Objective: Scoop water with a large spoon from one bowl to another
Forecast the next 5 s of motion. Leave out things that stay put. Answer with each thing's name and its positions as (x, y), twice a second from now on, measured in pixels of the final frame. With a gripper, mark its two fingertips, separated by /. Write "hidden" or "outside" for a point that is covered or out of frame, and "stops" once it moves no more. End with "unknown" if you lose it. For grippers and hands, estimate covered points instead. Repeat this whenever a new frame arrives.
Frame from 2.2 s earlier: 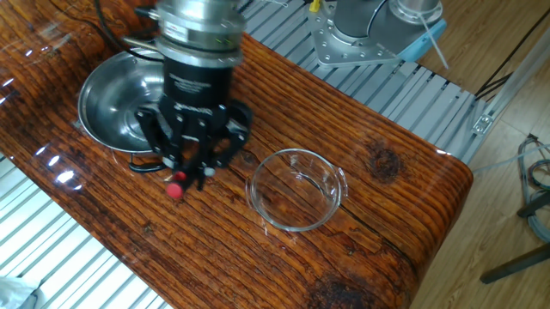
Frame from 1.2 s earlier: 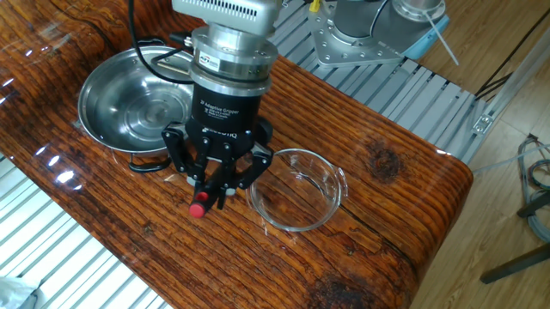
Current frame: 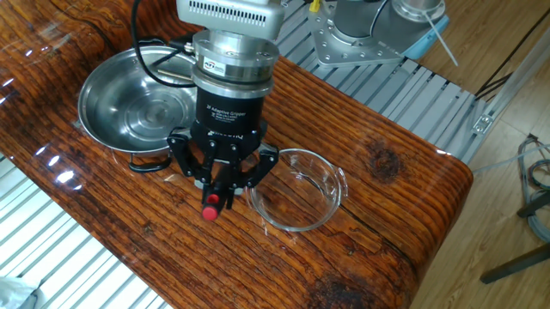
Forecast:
black ladle with red tip: (232, 166) (252, 176) (278, 195) (297, 214) (297, 215) (297, 217) (297, 217) (297, 213) (299, 208) (299, 202) (303, 198)
gripper: (219, 198)/(218, 198) (234, 207)/(234, 207) (260, 225)/(259, 225) (278, 244)/(277, 244) (282, 254)/(282, 254) (286, 258)/(286, 258) (282, 255)/(281, 255) (284, 250)/(284, 250) (286, 244)/(285, 244) (283, 236)/(282, 236) (290, 233)/(289, 233)

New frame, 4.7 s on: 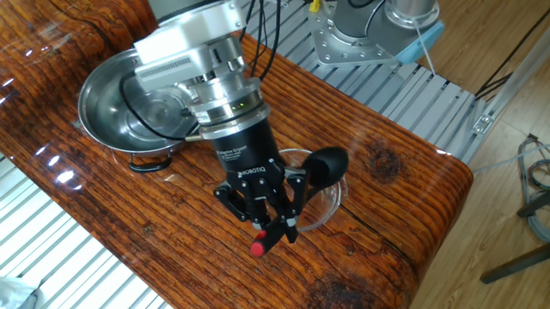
black ladle with red tip: (299, 200) (305, 197) (312, 195) (318, 192) (322, 189) (321, 189) (313, 189) (294, 188) (265, 180) (230, 158) (217, 138)
gripper: (285, 234)/(284, 234) (294, 232)/(294, 232) (303, 229)/(302, 229) (314, 223)/(314, 223) (319, 220)/(318, 220) (318, 219)/(318, 219) (312, 220)/(311, 220) (284, 224)/(283, 224) (250, 221)/(249, 221) (205, 192)/(204, 192) (182, 172)/(181, 172)

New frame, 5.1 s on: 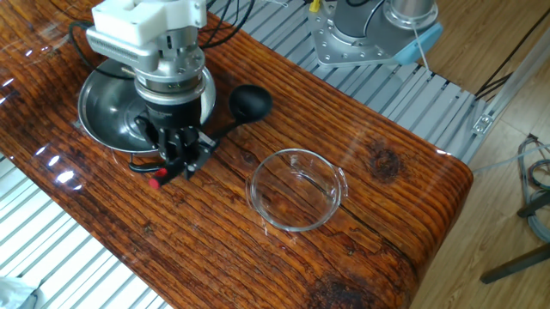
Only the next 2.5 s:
black ladle with red tip: (215, 135) (218, 138) (221, 142) (220, 144) (216, 148) (215, 149)
gripper: (182, 172)/(181, 172) (183, 166)/(182, 166) (187, 171)/(186, 171) (186, 175)/(186, 175) (184, 181)/(183, 181) (182, 187)/(181, 187)

